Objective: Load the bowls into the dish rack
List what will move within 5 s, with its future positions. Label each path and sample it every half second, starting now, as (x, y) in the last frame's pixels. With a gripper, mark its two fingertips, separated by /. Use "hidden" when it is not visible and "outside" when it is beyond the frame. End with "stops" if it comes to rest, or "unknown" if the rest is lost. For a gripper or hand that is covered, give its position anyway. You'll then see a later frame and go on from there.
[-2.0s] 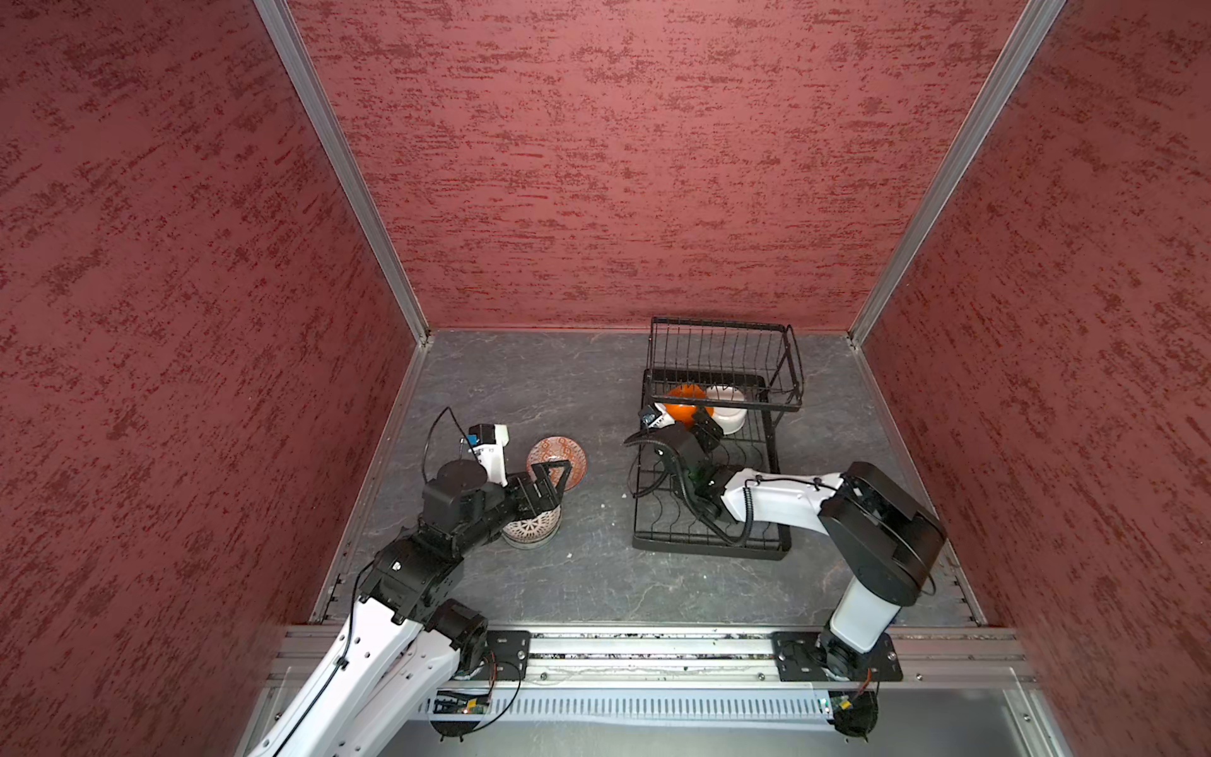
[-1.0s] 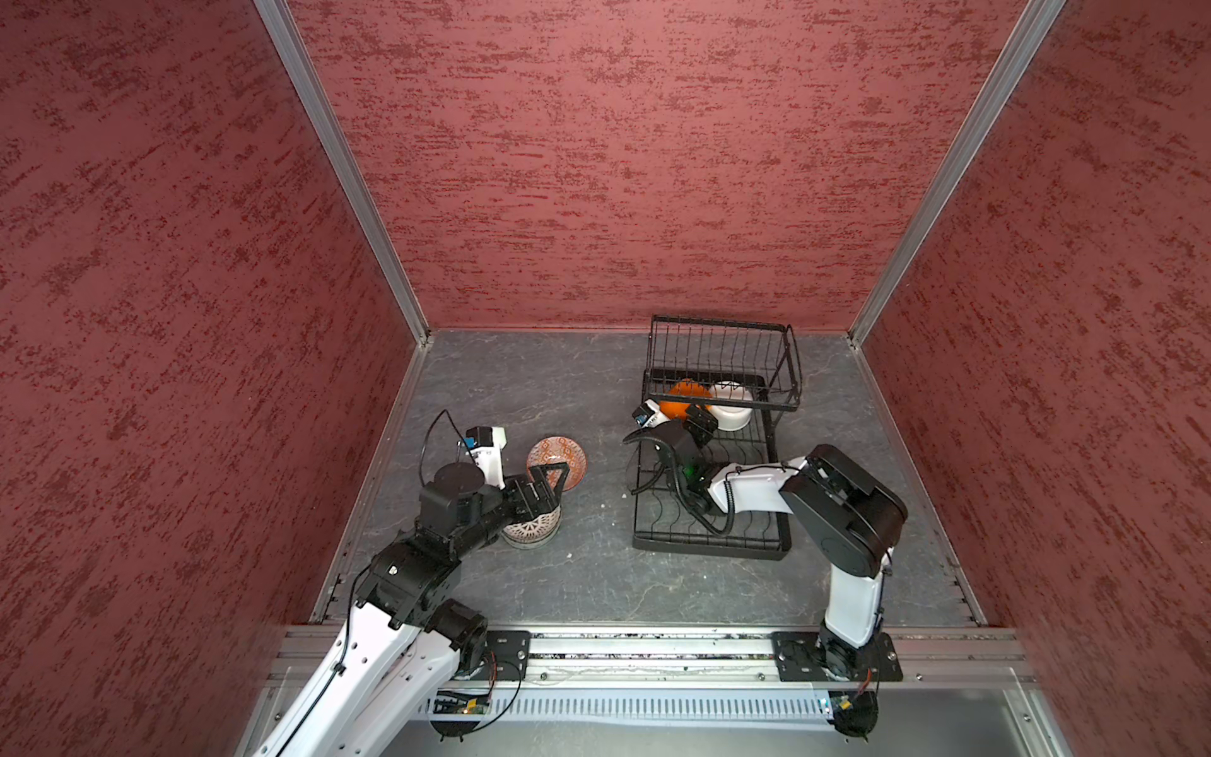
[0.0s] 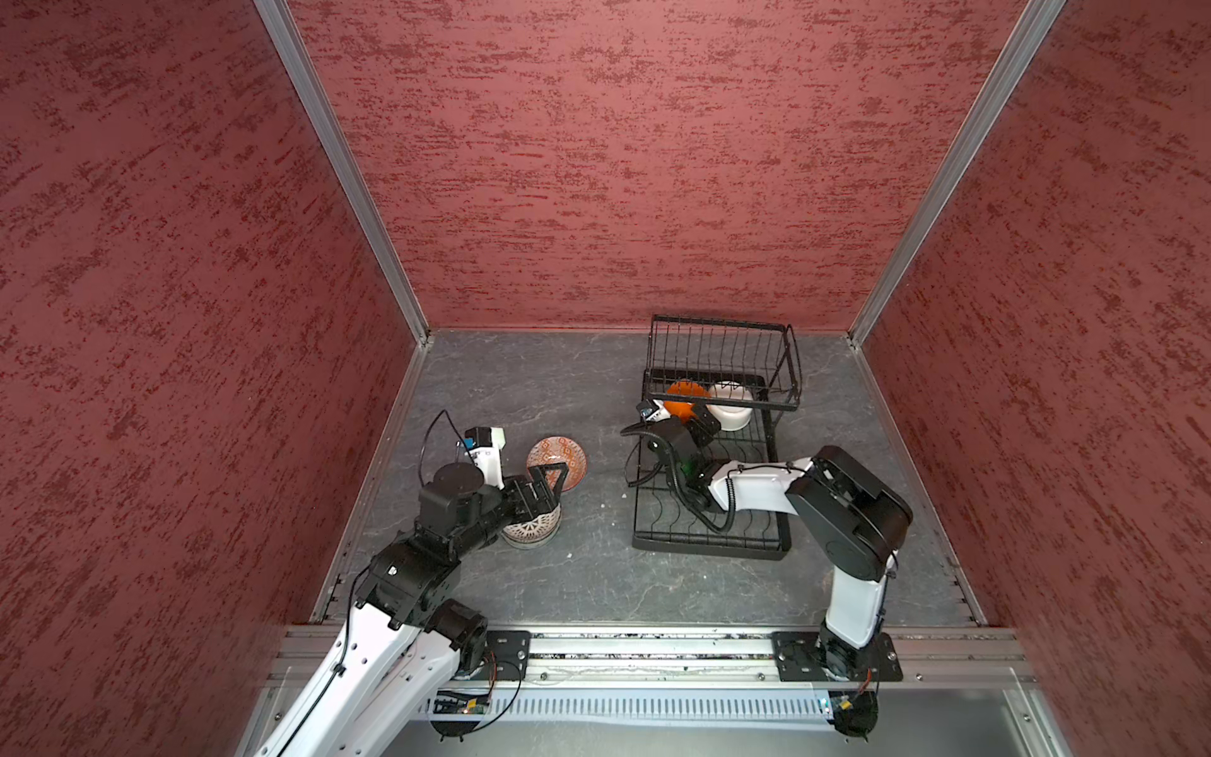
robot's left gripper: (527, 477)/(566, 468) (526, 477)/(565, 468) (523, 482)/(562, 471) (522, 482)/(561, 472) (517, 486)/(557, 475) (508, 494)/(551, 477) (498, 503)/(543, 482) (491, 512)/(536, 489) (493, 505)/(527, 491) (496, 508)/(523, 499) (499, 510)/(518, 503)
robot's right gripper: (670, 426)/(702, 402) (663, 427)/(697, 405) (660, 425)/(695, 404) (666, 419)/(701, 400) (663, 423)/(702, 403) (652, 451)/(689, 426) (642, 473)/(676, 445) (645, 459)/(683, 438) (649, 466)/(687, 453) stops

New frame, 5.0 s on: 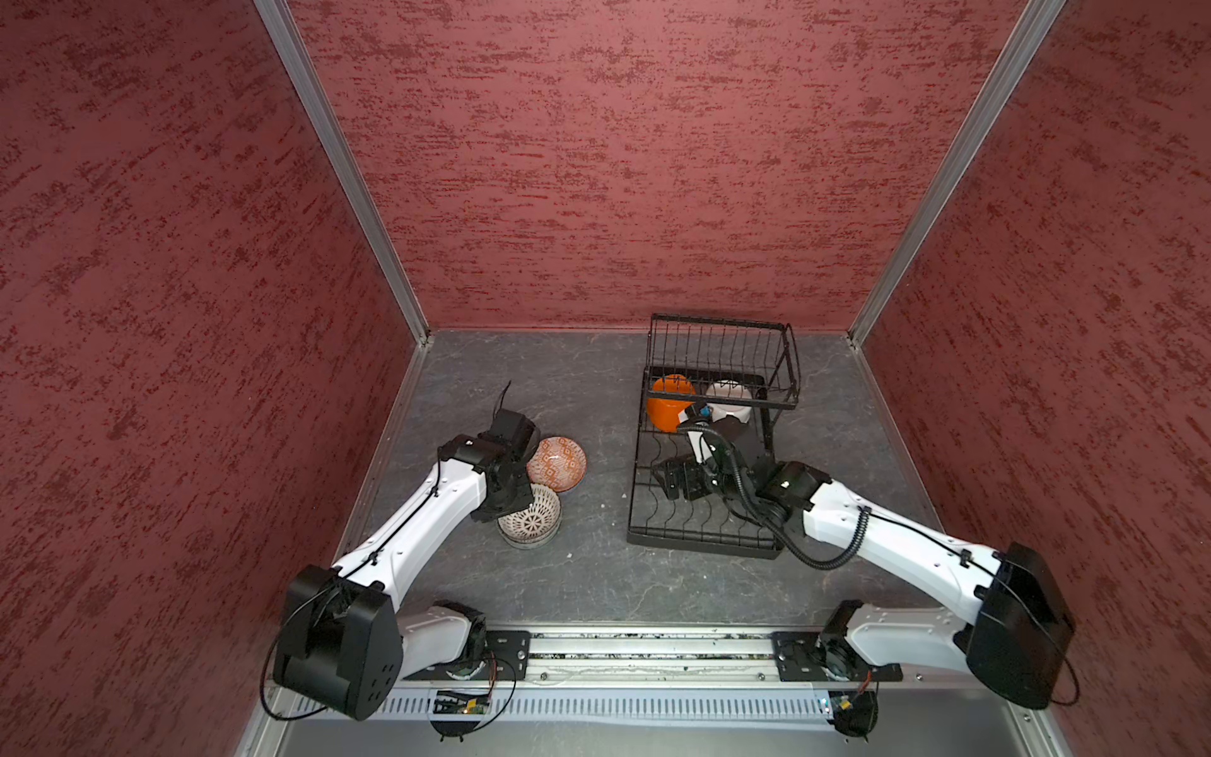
brown and white lattice-patterned bowl: (530, 515) (534, 515) (534, 515) (534, 515) (534, 515) (534, 515) (534, 515) (534, 515) (534, 515) (536, 512) (564, 497)
robot's left gripper: (499, 510)/(518, 504) (506, 507)/(509, 506) (504, 505)/(519, 501) (495, 517)/(533, 509) (525, 493)/(564, 491) (551, 504)/(576, 506) (562, 511)/(572, 512) (563, 515)/(567, 515) (562, 513)/(565, 513) (563, 503)/(566, 504) (583, 503)/(586, 505)

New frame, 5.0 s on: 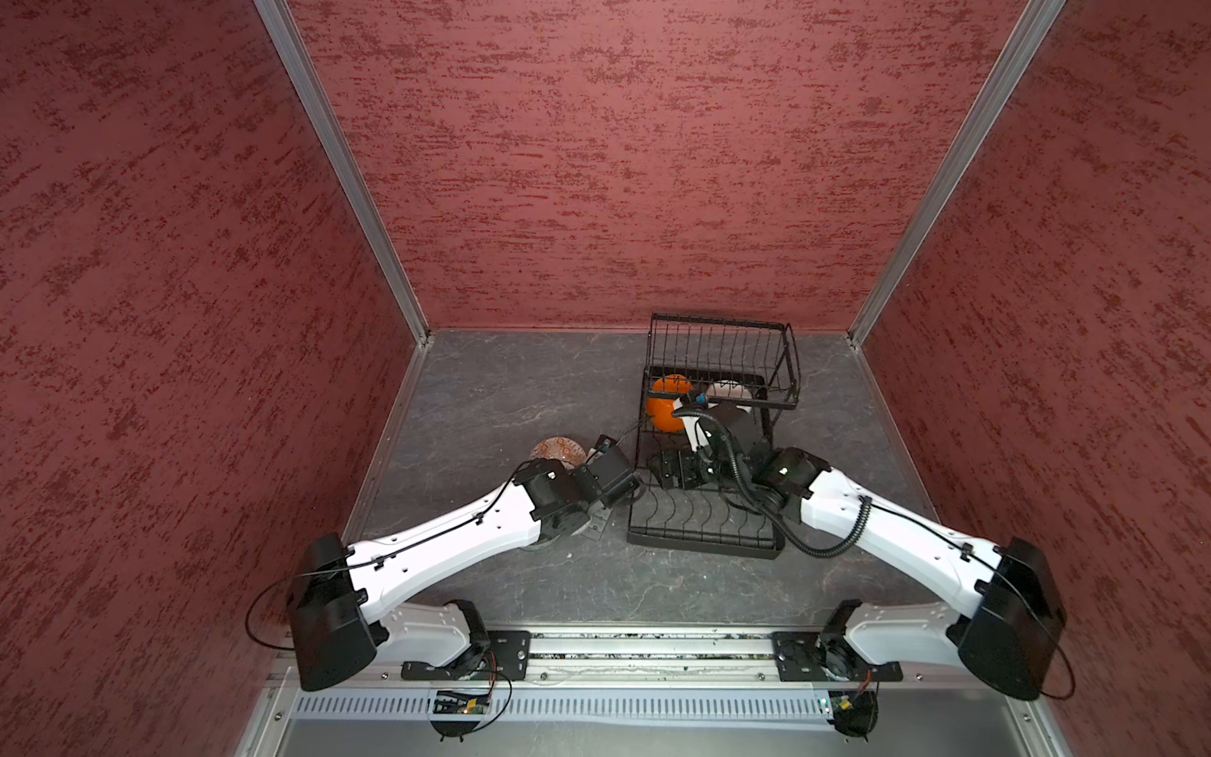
brown and white lattice-patterned bowl: (562, 498) (592, 483) (618, 490) (636, 495) (645, 496) stops
robot's left gripper: (581, 503)/(583, 504) (616, 505)/(618, 507) (643, 525)/(644, 528) (649, 529)/(651, 531) (659, 529)/(659, 531) stops
robot's right gripper: (646, 462)/(685, 450) (660, 454)/(700, 444) (668, 440)/(707, 429) (668, 453)/(699, 440) (663, 466)/(691, 452) (661, 471)/(685, 459) (661, 477)/(682, 467) (666, 475)/(678, 469) (666, 475)/(672, 472) stops

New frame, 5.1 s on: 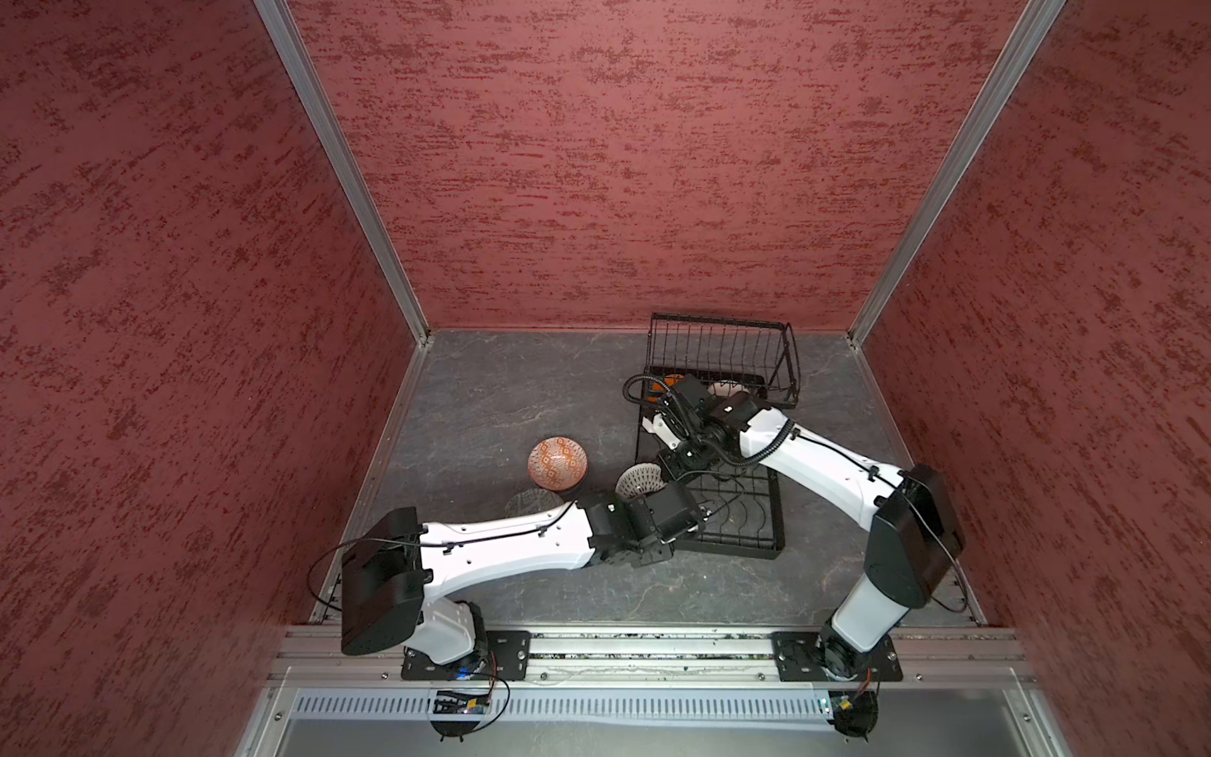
brown and white lattice-patterned bowl: (645, 490) (646, 488) (652, 484) (663, 483) (692, 462) (717, 458) (725, 469) (732, 456) (737, 450) stops
robot's left gripper: (656, 520)/(657, 523) (655, 519)/(656, 521) (648, 492)/(660, 516) (628, 468)/(664, 513) (601, 452)/(647, 479) (591, 472)/(637, 490) (588, 477)/(634, 493) (580, 477)/(626, 491) stops
robot's right gripper: (664, 477)/(668, 475) (664, 475)/(666, 474) (673, 471)/(674, 470) (682, 471)/(684, 470) (717, 451)/(719, 451) (747, 447)/(749, 446) (751, 459)/(753, 458) (752, 454)/(754, 454) (752, 444)/(754, 443) stops

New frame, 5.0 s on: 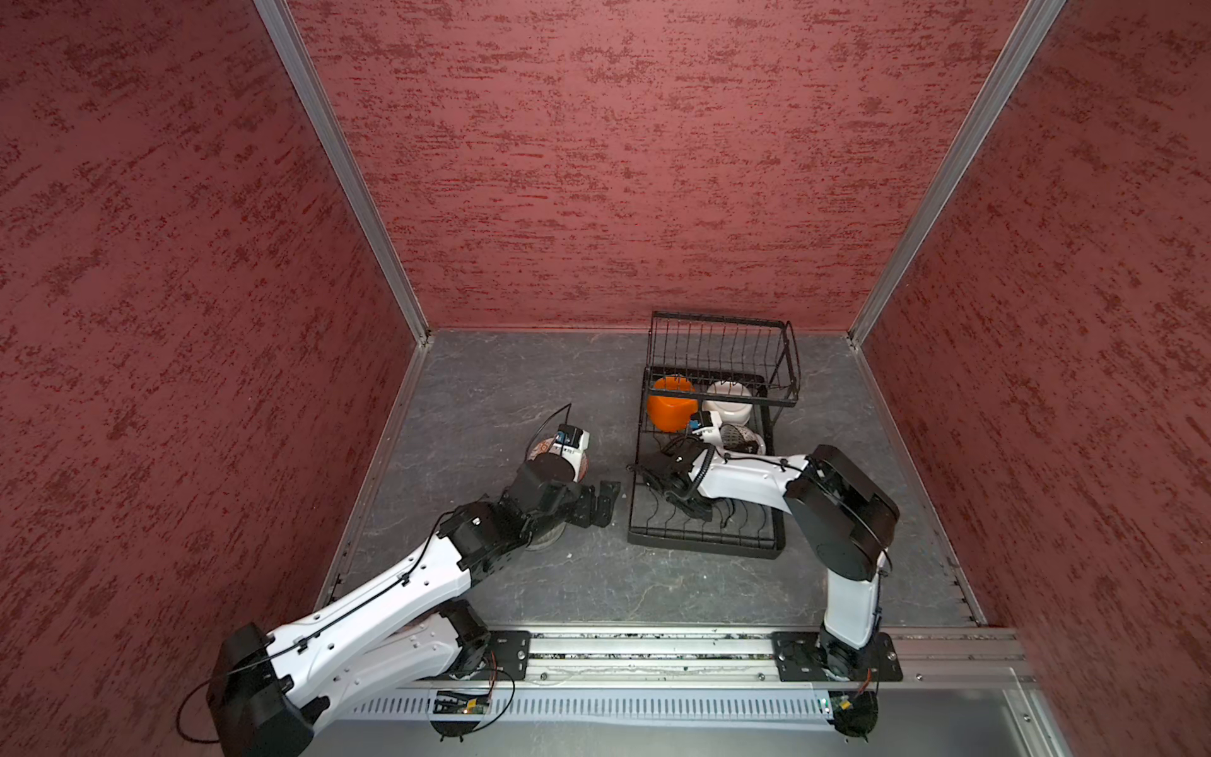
robot's right gripper: (754, 445)/(755, 444) (760, 447)/(762, 447) (751, 433)/(753, 432) (757, 433)/(759, 432) (757, 431)/(758, 431) (753, 429)/(755, 428) (748, 431)/(750, 430) (747, 434)/(749, 433) (742, 436)/(748, 434) (729, 440)/(749, 434) (707, 442)/(745, 432)

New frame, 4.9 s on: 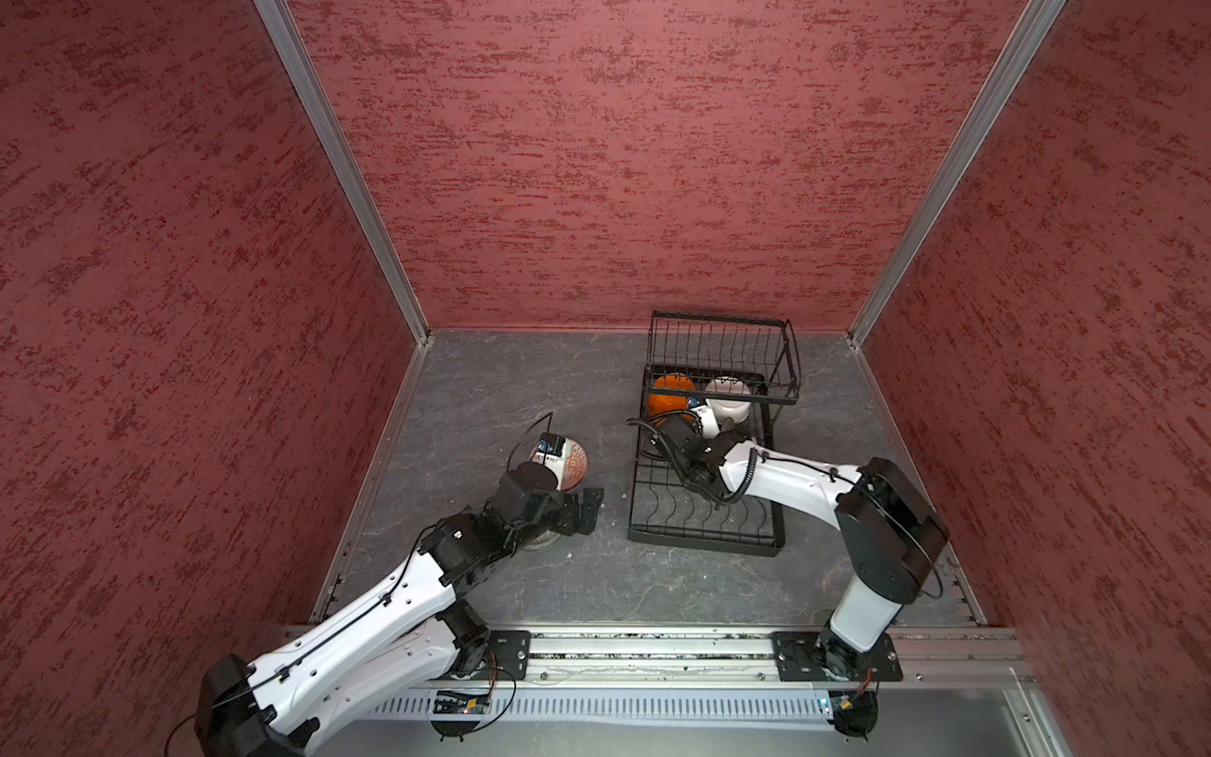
orange bowl: (672, 401) (673, 405) (674, 408) (677, 411) (680, 416) (681, 424) stops
brown and white lattice-patterned bowl: (736, 435) (737, 439) (739, 442) (743, 444) (748, 446) (751, 452) stops
black wire dish rack: (711, 433) (717, 438) (722, 442) (726, 444) (729, 447) (733, 453) stops
robot's left gripper: (556, 481)/(602, 493) (556, 485)/(602, 497) (569, 481)/(615, 494) (582, 477)/(629, 491) (593, 477)/(638, 492) (601, 470)/(647, 483) (610, 471)/(655, 483) (617, 469)/(661, 481) stops
robot's right gripper: (710, 439)/(747, 429) (694, 461)/(735, 448) (692, 469)/(734, 455) (702, 471)/(747, 458) (705, 473)/(750, 459) (702, 490)/(746, 472) (705, 497)/(748, 478) (697, 493)/(741, 476) (694, 497)/(737, 484) stops

